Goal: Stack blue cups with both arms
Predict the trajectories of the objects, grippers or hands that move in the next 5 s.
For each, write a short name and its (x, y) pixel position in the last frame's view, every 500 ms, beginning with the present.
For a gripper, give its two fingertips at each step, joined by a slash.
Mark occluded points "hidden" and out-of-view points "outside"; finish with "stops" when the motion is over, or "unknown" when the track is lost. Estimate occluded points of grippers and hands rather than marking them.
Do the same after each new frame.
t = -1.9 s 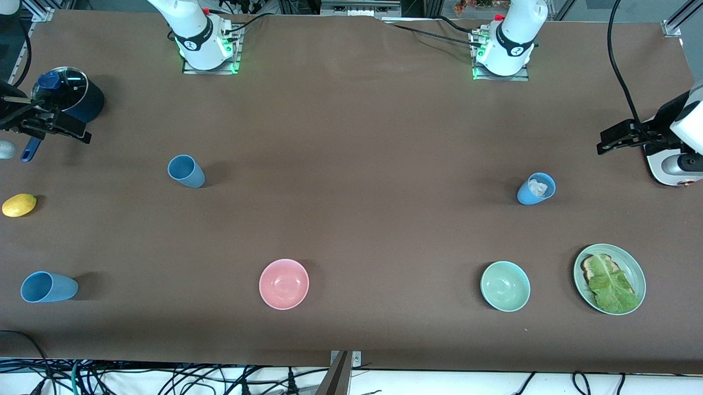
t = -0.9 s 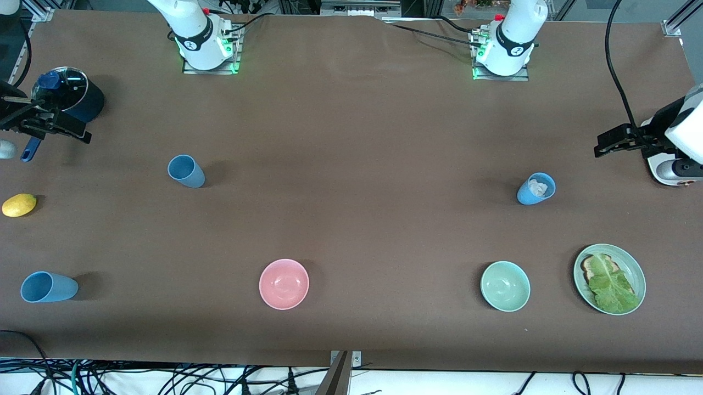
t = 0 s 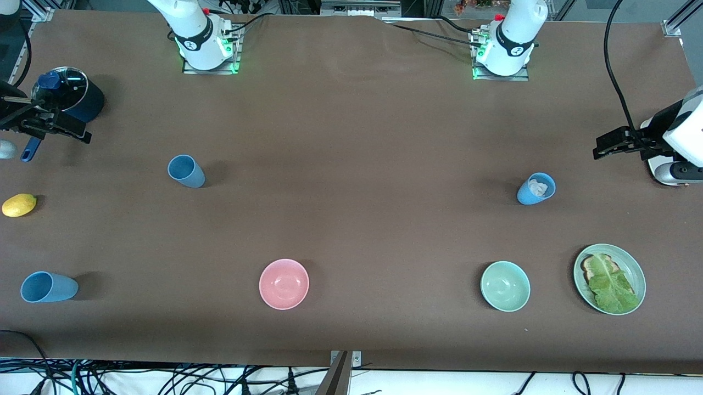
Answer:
robot's left gripper: (596, 154)/(640, 155) (596, 154)/(640, 155) (596, 154)/(640, 155) (596, 154)/(640, 155) (596, 154)/(640, 155) (600, 154)/(644, 155) (600, 154)/(644, 155) (599, 155)/(643, 156) (598, 171)/(638, 173) (575, 189)/(611, 192) (560, 198)/(593, 201)
robot's right gripper: (46, 136)/(88, 140) (46, 136)/(88, 140) (46, 136)/(88, 140) (46, 136)/(88, 140) (46, 136)/(88, 140) (46, 136)/(88, 140) (46, 136)/(88, 140) (46, 136)/(88, 140) (46, 136)/(88, 140) (62, 142)/(102, 146) (98, 160)/(132, 163)

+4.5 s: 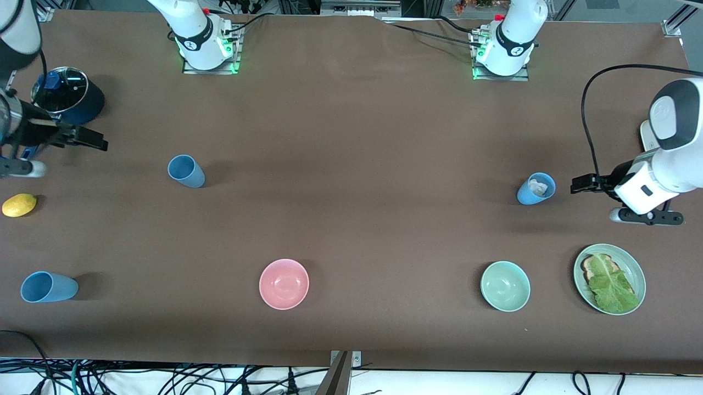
blue cup: (186, 171) (186, 171) (186, 171) (186, 171) (186, 171) (185, 171) (185, 171) (180, 171) (174, 171) stops
blue cup with white contents: (536, 189) (536, 189) (536, 189) (536, 189) (536, 189) (536, 189) (536, 189) (537, 188) (538, 186) (529, 185) (486, 184)
robot's left gripper: (573, 190)/(608, 193) (559, 198)/(592, 201) (550, 198)/(579, 203) (545, 190)/(573, 195) (541, 188)/(569, 192) (540, 188)/(568, 192) (541, 191)/(560, 193) (547, 192)/(549, 192) (547, 191)/(549, 192) (549, 189)/(551, 189) (508, 187)/(510, 187)
robot's right gripper: (66, 144)/(105, 147) (100, 161)/(134, 164) (128, 153)/(159, 155) (140, 159)/(170, 160) (149, 168)/(178, 170) (153, 169)/(181, 170) (167, 170)/(174, 170) (172, 172)/(173, 172) (153, 171)/(155, 171) stops

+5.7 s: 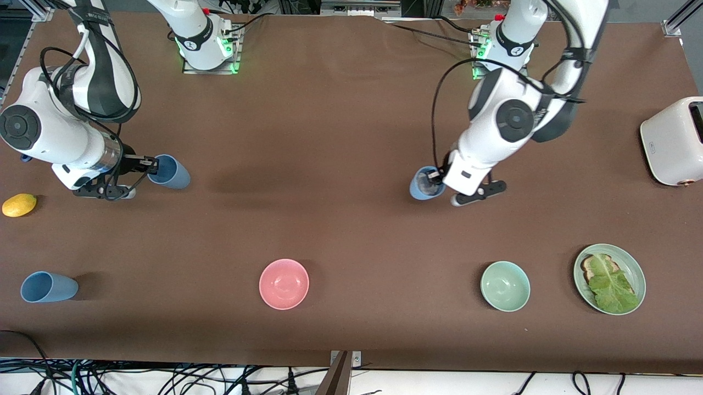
blue cup: (169, 171) (169, 172) (173, 172) (177, 172) (184, 173) (191, 174) (200, 173) (213, 171) (235, 164) (249, 162) (287, 165)
blue cup with white contents: (427, 183) (387, 180) (377, 184) (367, 188) (356, 189) (350, 187) stops
robot's left gripper: (436, 181)/(438, 180) (397, 175)/(398, 174) (379, 178)/(380, 177) (376, 184)/(378, 183) (363, 182)/(364, 181) (358, 180)/(360, 179) (359, 181)/(361, 179) (352, 188)/(370, 175) (346, 190)/(369, 174) (347, 183)/(374, 168) (401, 186)/(434, 173)
robot's right gripper: (152, 171)/(154, 171) (153, 172)/(154, 172) (157, 172)/(159, 172) (160, 172)/(162, 172) (166, 172)/(168, 172) (175, 173)/(176, 173) (181, 173)/(183, 173) (195, 169)/(197, 169) (219, 160)/(221, 161) (232, 158)/(234, 158) (271, 159)/(272, 159)

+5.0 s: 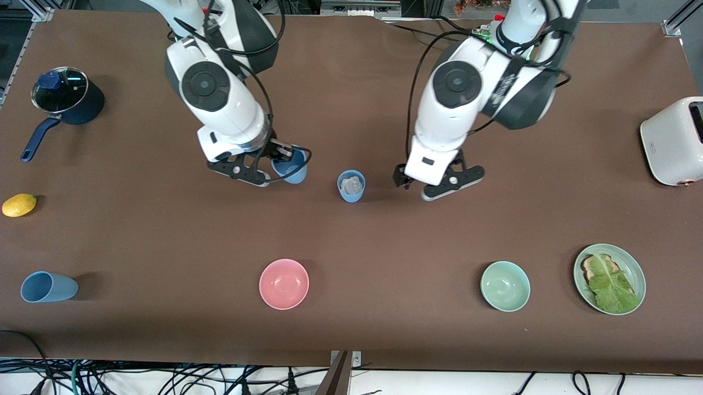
blue cup: (290, 166) (312, 168) (333, 170) (350, 173) (350, 175) stops
robot's left gripper: (405, 185)/(439, 172) (458, 184)/(495, 176) (529, 185)/(570, 182) (571, 185)/(613, 183) (590, 182)/(635, 183) (605, 168)/(653, 168) (608, 161)/(656, 161) (607, 160)/(655, 161) (608, 160)/(656, 161) (605, 163)/(653, 163) (602, 163)/(649, 164)
robot's right gripper: (274, 159)/(276, 159) (314, 159)/(315, 160) (332, 168)/(333, 169) (336, 167)/(338, 167) (335, 169)/(336, 170) (334, 170)/(336, 171) (328, 169)/(342, 173) (318, 167)/(349, 177) (296, 165)/(329, 174) (241, 168)/(277, 175) (163, 157)/(202, 160)

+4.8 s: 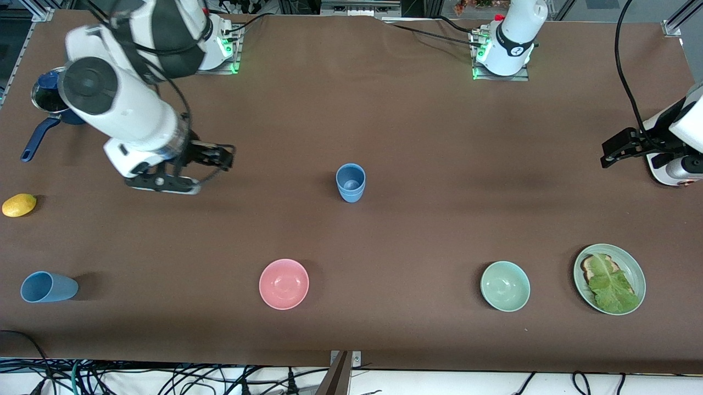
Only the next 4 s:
robot's right gripper: (187, 163)/(225, 167) (127, 145)/(166, 148) (68, 131)/(108, 136) (41, 116)/(84, 122) (41, 120)/(82, 127) (43, 130)/(84, 137) stops

